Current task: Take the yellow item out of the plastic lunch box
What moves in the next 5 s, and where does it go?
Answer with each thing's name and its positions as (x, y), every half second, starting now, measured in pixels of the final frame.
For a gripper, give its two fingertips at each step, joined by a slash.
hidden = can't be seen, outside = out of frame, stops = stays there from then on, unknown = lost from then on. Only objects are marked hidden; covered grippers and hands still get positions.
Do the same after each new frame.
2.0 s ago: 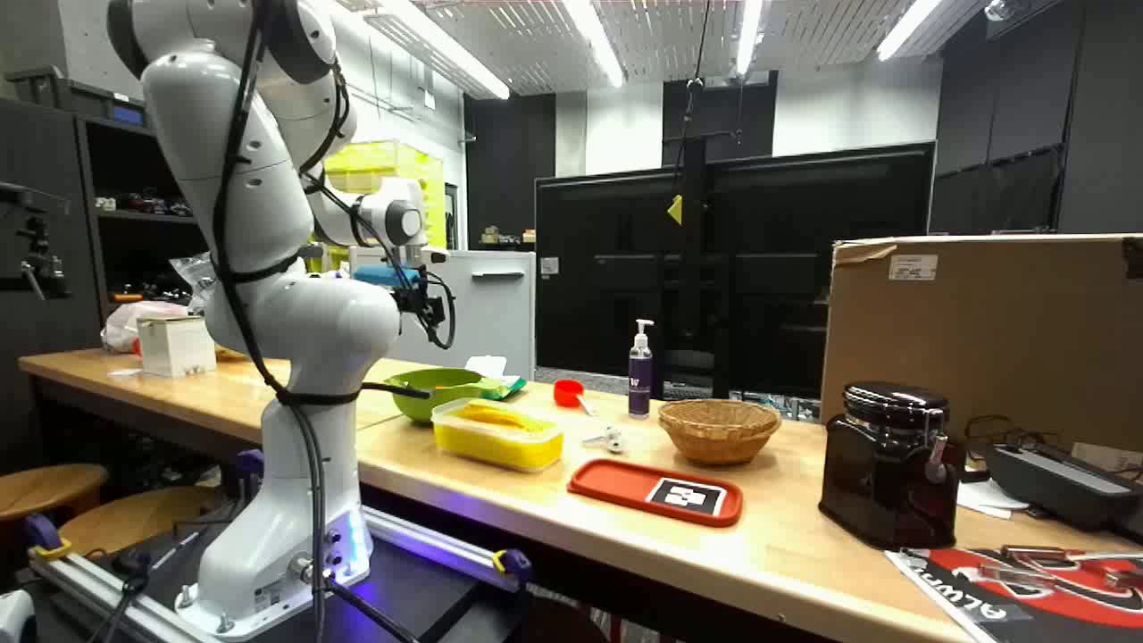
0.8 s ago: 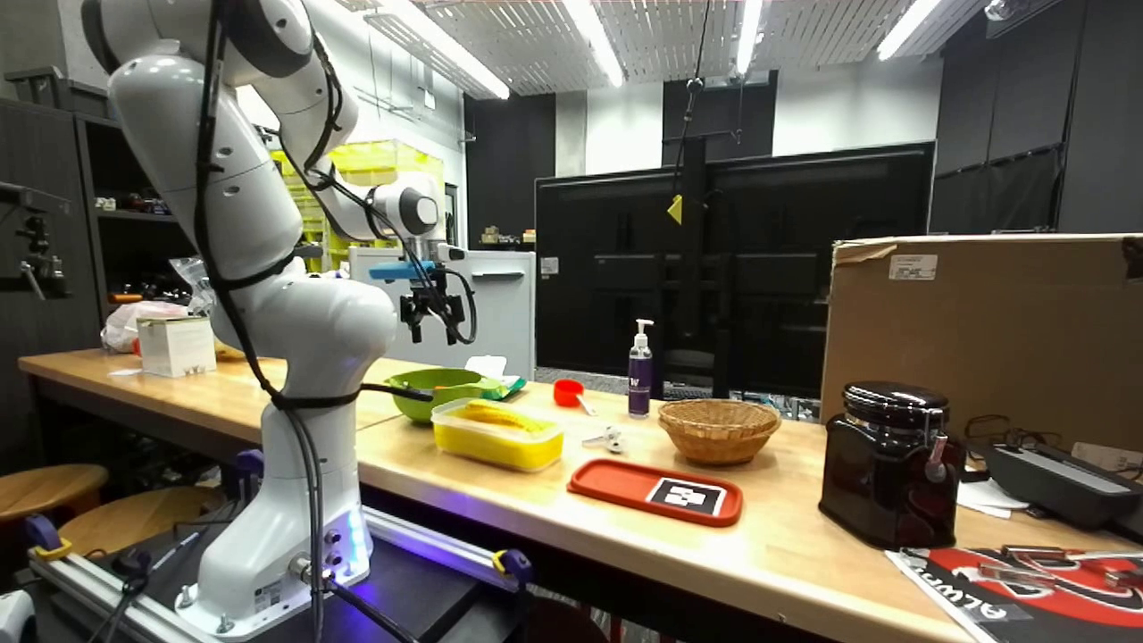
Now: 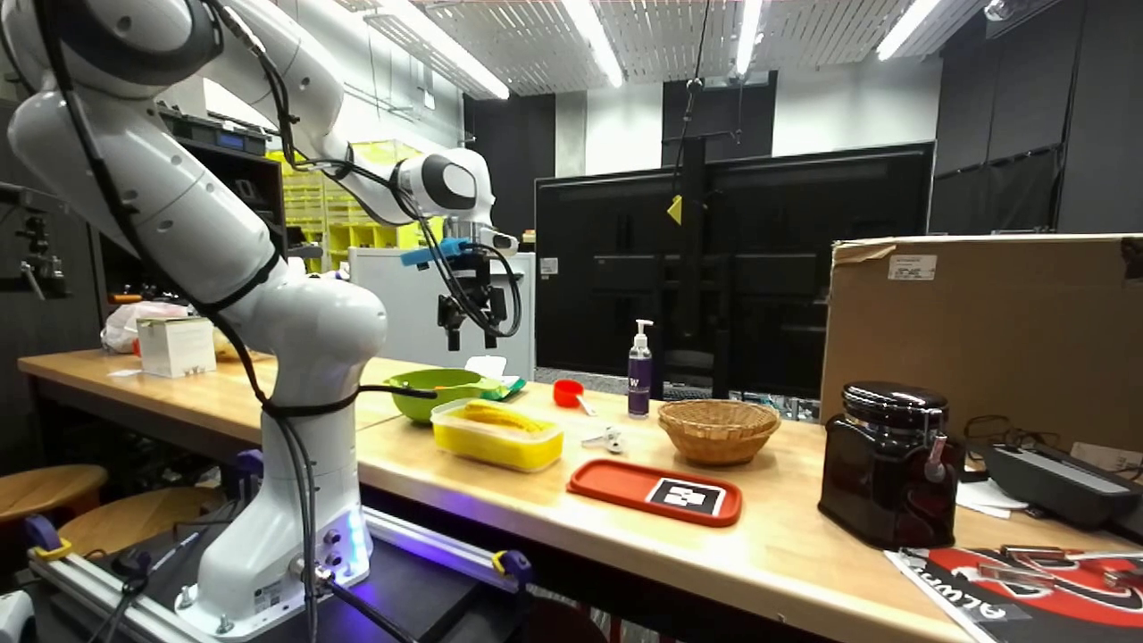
gripper: (490, 348)/(456, 350) (495, 347)/(460, 348) (493, 352)/(458, 352) (492, 367)/(458, 364) (496, 383)/(463, 375) (497, 400)/(464, 387) (498, 417)/(466, 401) (495, 436)/(464, 416) (485, 444)/(468, 433) (479, 437)/(475, 434) (481, 417)/(479, 416)

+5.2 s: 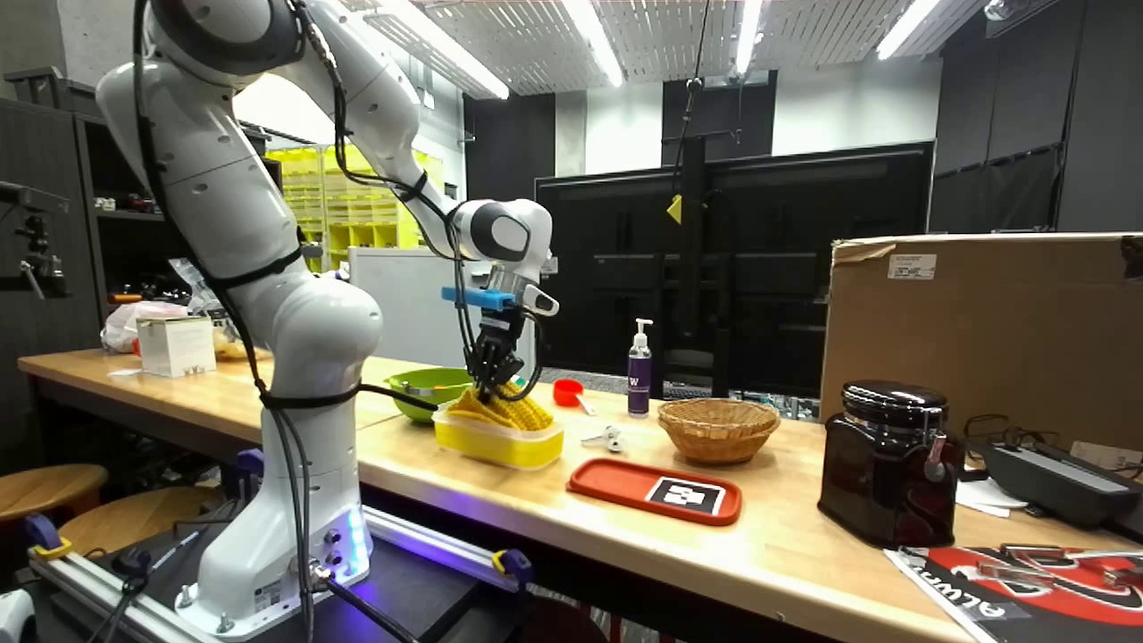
yellow knitted cloth: (498, 418) (499, 393) (504, 361) (510, 321) (531, 324) (545, 348) (555, 375) (554, 397) (550, 413) stops
gripper: (481, 406)/(479, 405) (480, 379)/(477, 378) (485, 338)/(482, 338) (491, 300)/(488, 301) (513, 302)/(511, 303) (533, 329)/(530, 329) (544, 355)/(541, 355) (542, 381)/(539, 381) (532, 402)/(529, 402) (538, 405)/(516, 402) (538, 389)/(500, 387)

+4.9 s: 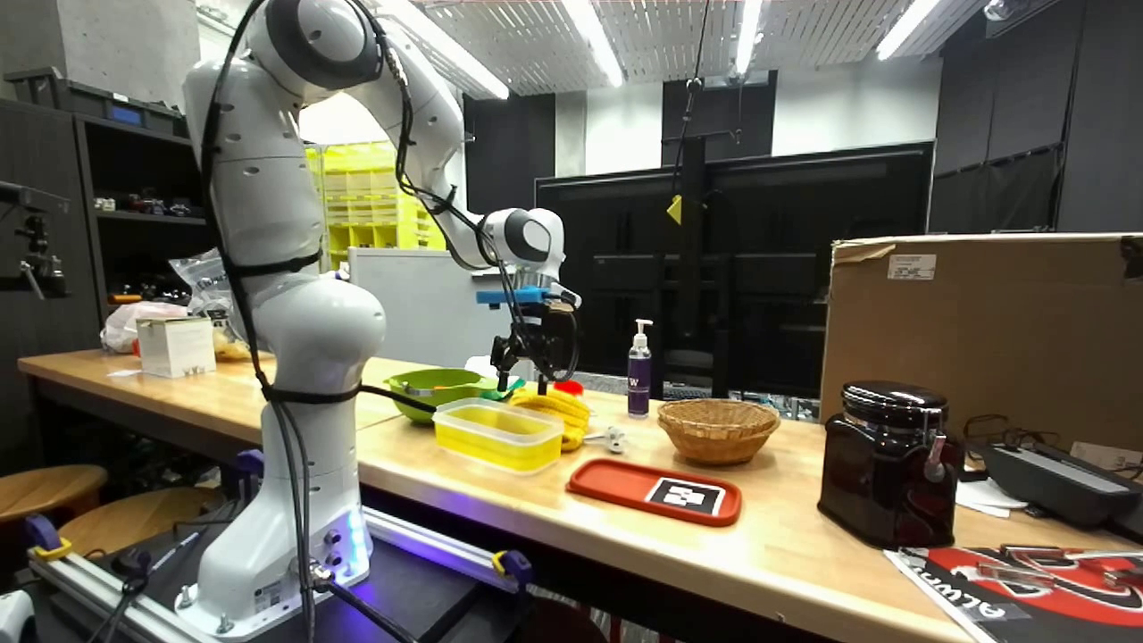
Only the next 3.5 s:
gripper: (540, 395)/(505, 392) (526, 372)/(490, 371) (507, 342)/(472, 342) (484, 327)/(451, 324) (471, 315)/(437, 313) (462, 298)/(431, 298) (465, 288)/(438, 288) (477, 281)/(453, 280)

